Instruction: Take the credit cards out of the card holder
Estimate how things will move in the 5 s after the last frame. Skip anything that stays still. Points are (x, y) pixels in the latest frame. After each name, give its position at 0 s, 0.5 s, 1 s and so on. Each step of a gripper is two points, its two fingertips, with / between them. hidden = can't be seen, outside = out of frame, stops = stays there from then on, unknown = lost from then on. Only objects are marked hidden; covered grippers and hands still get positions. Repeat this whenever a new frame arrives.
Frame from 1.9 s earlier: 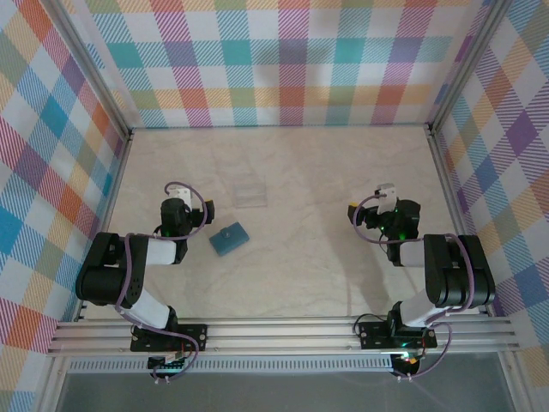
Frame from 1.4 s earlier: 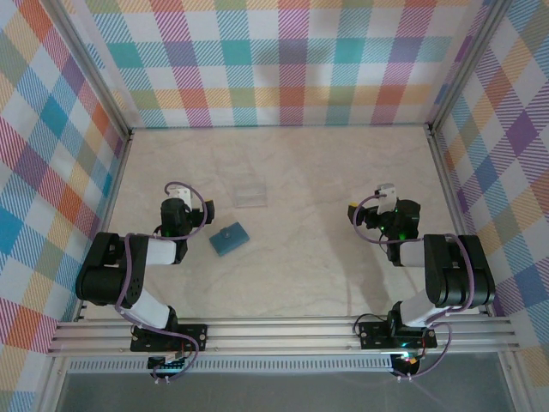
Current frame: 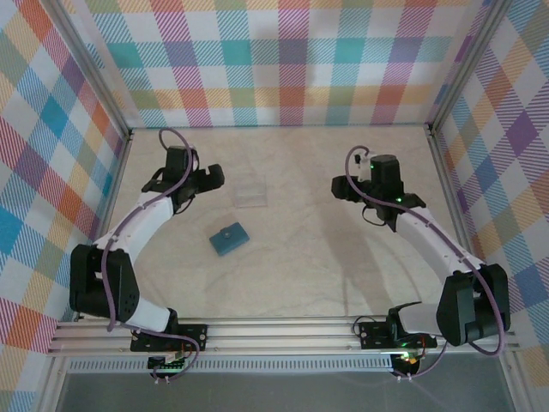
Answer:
clear plastic tray: (250, 191) (250, 191) (250, 191) (250, 191) (250, 191) (256, 193) (271, 199) (280, 204) stops
robot's left gripper: (189, 182)/(217, 175) (215, 185)/(231, 180) (230, 187)/(240, 185) (231, 185)/(238, 184) (233, 184)/(236, 183) (240, 186)/(240, 186) (266, 190)/(266, 190) (265, 195)/(265, 195) (257, 196)/(265, 196) (221, 208)/(235, 206) (221, 228)/(236, 225)
robot's right gripper: (335, 183)/(352, 183) (316, 200)/(333, 201) (316, 203)/(334, 203) (315, 208)/(334, 208) (315, 210)/(335, 210) (315, 209)/(335, 209) (317, 206)/(337, 206) (319, 209)/(339, 208) (320, 211)/(340, 210) (316, 217)/(334, 218) (315, 222)/(333, 224)

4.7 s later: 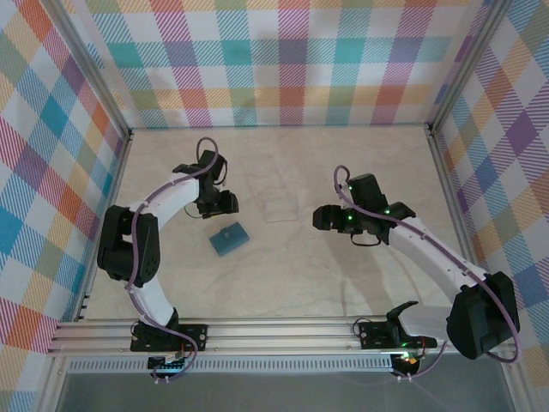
blue card holder: (229, 239) (230, 245) (237, 261) (242, 263) (260, 269) (283, 272) (291, 274) stops
robot's left gripper: (218, 214)/(233, 212) (221, 234)/(237, 230) (224, 255)/(242, 251) (230, 264)/(246, 263) (244, 267)/(257, 267) (273, 272)/(285, 270) (280, 275)/(291, 272) (278, 275)/(292, 274) (285, 272)/(295, 273) (284, 276)/(294, 278) (287, 276)/(290, 276)
robot's right gripper: (315, 221)/(333, 223) (316, 223)/(334, 225) (314, 232)/(332, 234) (313, 236)/(330, 238) (309, 239)/(326, 242) (298, 259)/(312, 264) (295, 264)/(304, 268) (298, 265)/(301, 266) stops

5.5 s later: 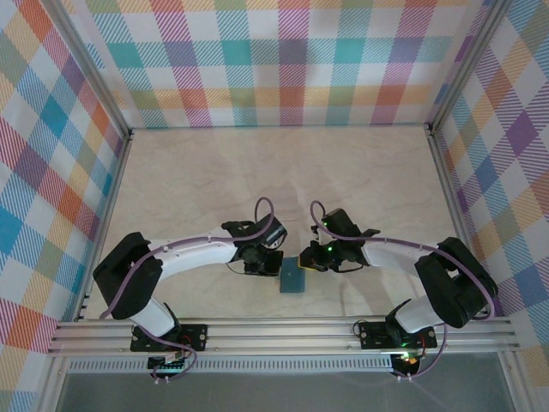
blue card holder: (293, 275) (287, 273) (288, 273) (288, 273) (289, 273) (289, 274) (287, 275) (285, 276) (285, 269) (279, 262) (277, 262)
robot's left gripper: (274, 271)/(275, 271) (260, 275)/(260, 275) (262, 276)/(263, 276) (259, 278)/(260, 278) (259, 279)/(260, 278) (258, 279)/(260, 278) (257, 279)/(258, 278) (249, 279)/(250, 279) (244, 270)/(246, 270) (241, 252)/(250, 250) (257, 255)/(258, 255)
robot's right gripper: (300, 264)/(302, 265) (297, 261)/(305, 263) (289, 261)/(311, 263) (273, 269)/(302, 269) (280, 270)/(309, 269) (281, 268)/(311, 266) (284, 268)/(315, 265) (306, 271)/(321, 269) (306, 263)/(307, 263) (300, 256)/(300, 256) (299, 256)/(300, 256)

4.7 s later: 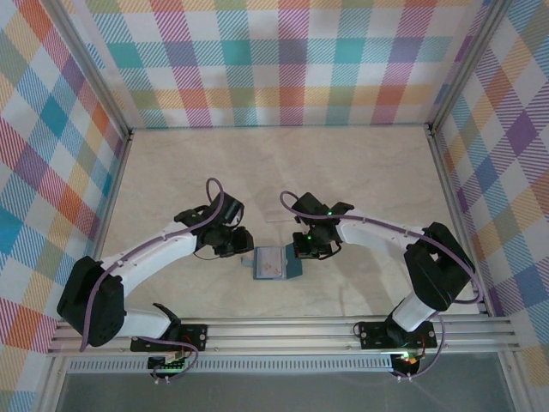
robot's left gripper: (244, 249)/(250, 248) (258, 258)/(259, 258) (259, 260)/(259, 260) (259, 260)/(259, 260) (258, 256)/(258, 256) (262, 253)/(262, 253) (264, 262)/(264, 262) stops
robot's right gripper: (299, 256)/(300, 256) (299, 256)/(300, 256) (300, 258)/(311, 257) (309, 261)/(325, 258) (301, 253)/(316, 251) (284, 247)/(291, 247) (286, 262)/(293, 262) (288, 263)/(294, 265) (283, 261)/(289, 263) (280, 261)/(284, 263) (279, 261)/(281, 262)

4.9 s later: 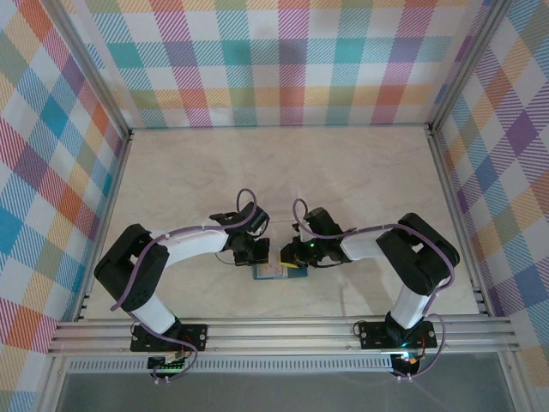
robot's left gripper: (264, 262)/(264, 262) (264, 262)/(264, 262) (264, 262)/(264, 262) (263, 261)/(265, 261) (271, 261)/(272, 261) (270, 262)/(270, 262) (270, 262)/(270, 262) (269, 262)/(269, 262) (266, 249)/(269, 249) (247, 253)/(251, 253) (266, 257)/(269, 256)
robot's right gripper: (278, 261)/(281, 262) (282, 260)/(283, 261) (286, 260)/(287, 260) (286, 259)/(287, 260) (286, 260)/(288, 261) (284, 259)/(288, 261) (283, 260)/(285, 261) (297, 259)/(298, 259) (297, 248)/(298, 248) (292, 223)/(294, 222) (305, 252)/(311, 253)

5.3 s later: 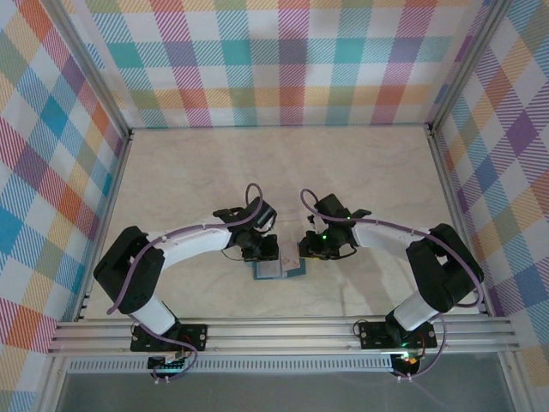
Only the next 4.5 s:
robot's left gripper: (273, 258)/(275, 258) (274, 259)/(275, 259) (274, 262)/(274, 262) (272, 262)/(272, 262) (270, 263)/(270, 263) (268, 266)/(268, 266) (271, 265)/(271, 265) (270, 265)/(270, 265) (262, 267)/(262, 267) (263, 267)/(263, 267)
robot's right gripper: (301, 255)/(307, 256) (296, 251)/(297, 251) (286, 253)/(287, 253) (289, 252)/(290, 252) (293, 252)/(293, 253) (291, 251)/(292, 251) (282, 252)/(283, 252) (281, 252)/(282, 252) (277, 253)/(278, 253) (285, 252)/(296, 253)

